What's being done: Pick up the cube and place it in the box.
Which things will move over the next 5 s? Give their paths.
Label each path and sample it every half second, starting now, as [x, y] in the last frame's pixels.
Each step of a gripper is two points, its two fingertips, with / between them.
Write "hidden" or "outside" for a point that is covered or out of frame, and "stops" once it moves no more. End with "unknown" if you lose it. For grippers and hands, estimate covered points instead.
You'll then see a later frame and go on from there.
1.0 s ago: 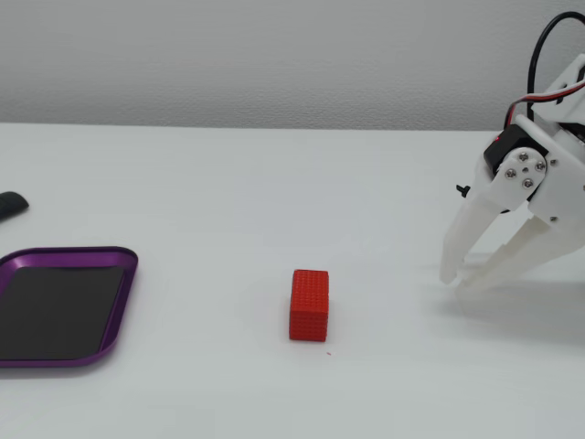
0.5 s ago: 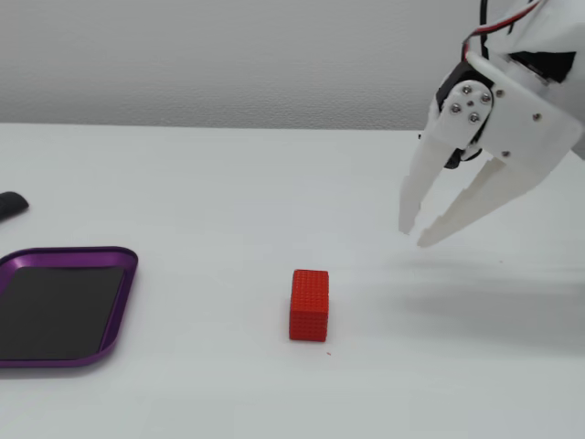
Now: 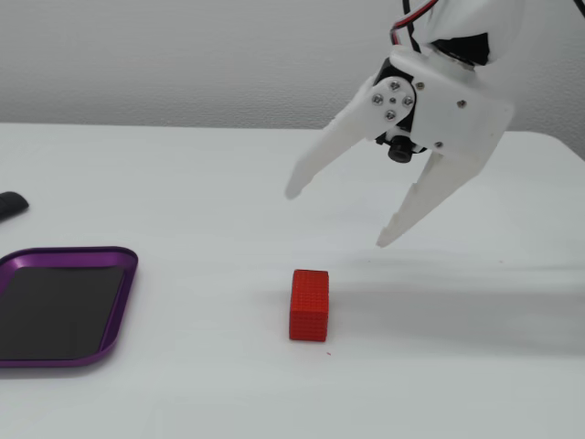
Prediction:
red block: [309, 305] [318, 304] [327, 302] [310, 270] [223, 181] [110, 160] [44, 261] [21, 296] stops
white robot gripper: [290, 196]/[380, 244] [295, 246]/[369, 277] [300, 296]/[358, 311] [280, 281]/[329, 296] [189, 182]/[230, 217] [77, 142]/[120, 190] [19, 219]/[82, 264] [47, 176]/[160, 226] [161, 78]/[283, 135] [302, 100]/[398, 179] [369, 179]/[451, 258]

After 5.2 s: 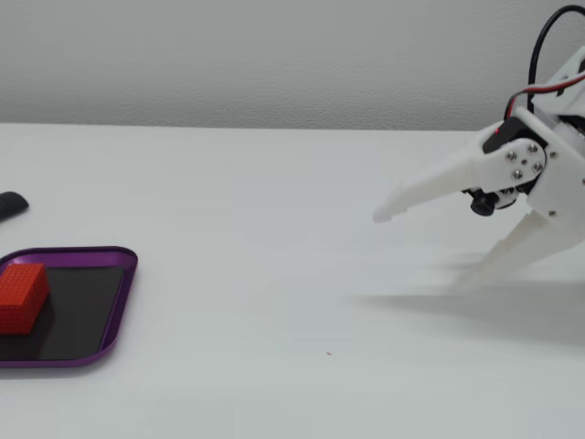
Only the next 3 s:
white robot gripper: [376, 219]/[456, 290] [444, 279]/[458, 292] stops

